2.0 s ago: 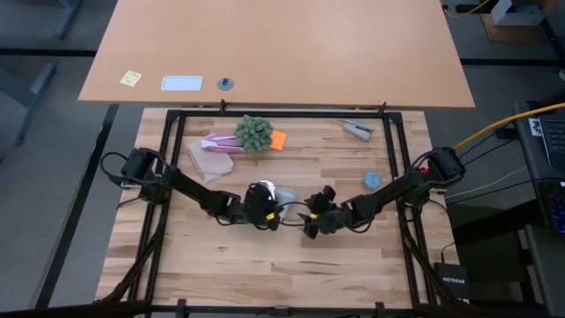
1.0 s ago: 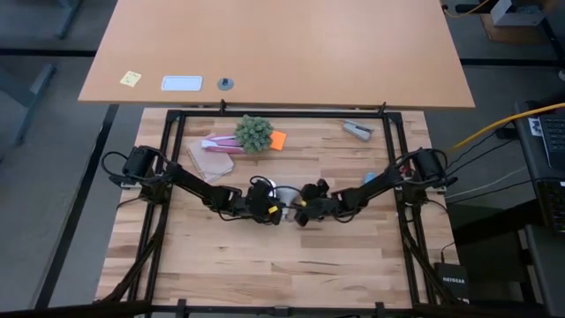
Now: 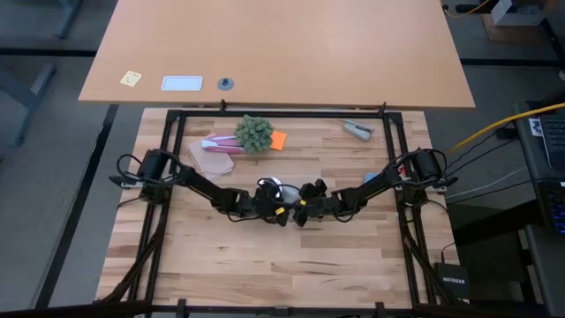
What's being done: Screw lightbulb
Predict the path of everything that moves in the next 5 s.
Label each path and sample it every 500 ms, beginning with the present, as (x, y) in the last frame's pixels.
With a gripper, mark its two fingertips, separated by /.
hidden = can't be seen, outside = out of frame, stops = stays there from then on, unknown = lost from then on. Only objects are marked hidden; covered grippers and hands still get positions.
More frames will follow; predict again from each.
white light bulb: (288, 196) (288, 196) (290, 193) (293, 187) (285, 179) (267, 172) (253, 167) (259, 166) (265, 164) stops
robot's left gripper: (287, 199)/(293, 203) (288, 202)/(292, 206) (292, 199)/(296, 203) (292, 193)/(296, 197) (284, 181)/(288, 187) (266, 173)/(272, 178) (251, 173)/(256, 177) (261, 172)/(265, 179) (266, 170)/(270, 176) stops
robot's right gripper: (289, 206)/(296, 196) (290, 206)/(297, 196) (293, 208)/(299, 196) (305, 199)/(312, 187) (307, 193)/(314, 181) (308, 186)/(316, 174) (298, 180)/(305, 168) (289, 166)/(296, 155) (283, 162)/(290, 152) (281, 163)/(287, 152) (288, 151)/(297, 140)

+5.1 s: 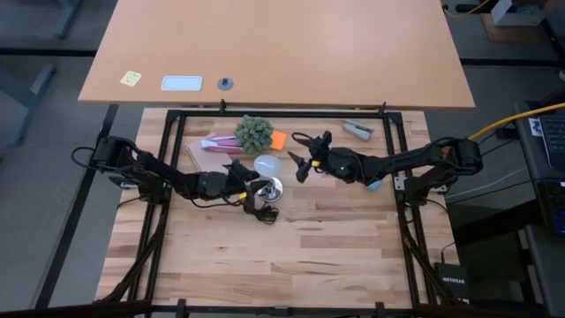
robot's right gripper: (288, 152)/(296, 141) (294, 160)/(300, 146) (304, 159)/(310, 145) (288, 168)/(293, 155) (281, 172)/(285, 159) (284, 177)/(288, 164) (292, 188)/(296, 176) (293, 191)/(297, 180) (294, 194)/(298, 183) (292, 195)/(296, 184) (286, 192)/(290, 181)

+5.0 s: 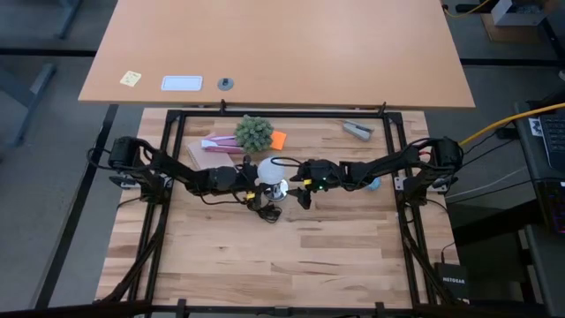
bundled black power cord: (268, 212) (268, 212) (268, 212) (268, 212) (268, 212) (268, 210) (267, 209) (271, 207) (289, 199) (294, 189) (293, 185)
robot's right gripper: (286, 192)/(290, 181) (285, 195)/(287, 184) (285, 209)/(287, 196) (284, 206)/(288, 195) (274, 218)/(278, 206) (274, 215)/(280, 205) (278, 212)/(280, 208) (287, 205)/(288, 203) (299, 187)/(299, 185) (301, 170)/(302, 169) (294, 163)/(295, 162)

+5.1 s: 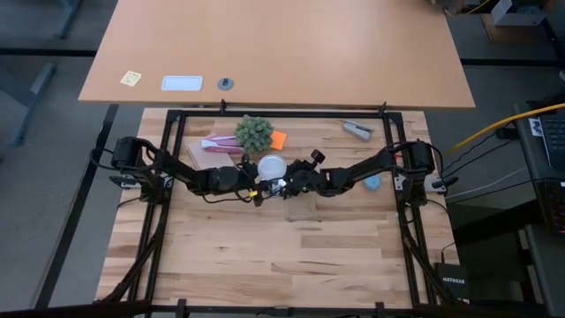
bundled black power cord: (292, 185) (293, 190) (296, 196) (295, 195) (295, 200) (295, 196) (294, 193) (294, 188) (296, 174) (295, 166) (294, 166)
robot's right gripper: (294, 163)/(295, 162) (294, 167)/(295, 166) (293, 172)/(296, 168) (295, 169)/(299, 161) (294, 177)/(298, 169) (288, 195)/(290, 187) (283, 208)/(284, 200) (282, 207)/(284, 199) (287, 187)/(290, 180) (288, 178)/(292, 171) (289, 178)/(293, 170)

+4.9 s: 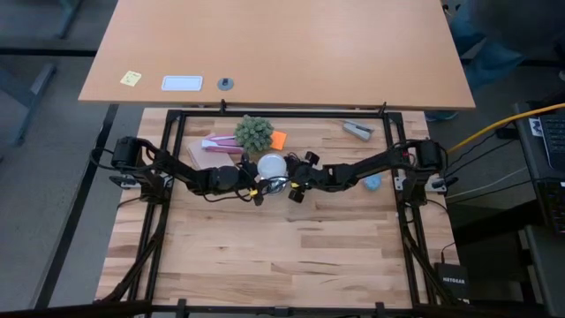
robot's right gripper: (288, 177)/(292, 170) (288, 199)/(290, 190) (288, 203)/(290, 194) (287, 198)/(290, 190) (283, 188)/(287, 180) (283, 185)/(286, 177) (285, 202)/(287, 194) (285, 215)/(286, 206) stops

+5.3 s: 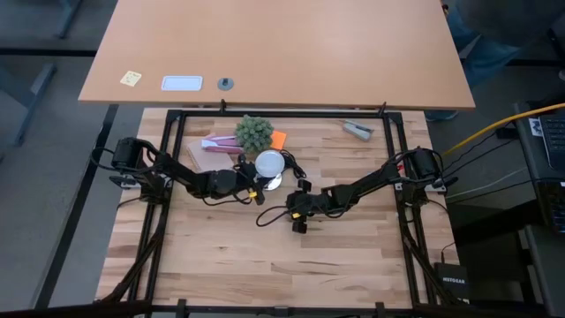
white light bulb: (269, 165) (268, 165) (267, 165) (265, 164) (270, 167) (277, 170) stops
round chrome lamp base: (269, 178) (269, 178) (268, 178) (268, 178) (271, 181) (277, 185) stops
robot's right gripper: (285, 211)/(287, 202) (287, 211)/(289, 203) (288, 211)/(289, 202) (288, 211)/(289, 202) (290, 203)/(291, 194) (293, 200)/(295, 191) (294, 200)/(295, 191) (293, 196)/(296, 187) (287, 175)/(291, 168) (289, 176)/(292, 169) (289, 199)/(292, 191)

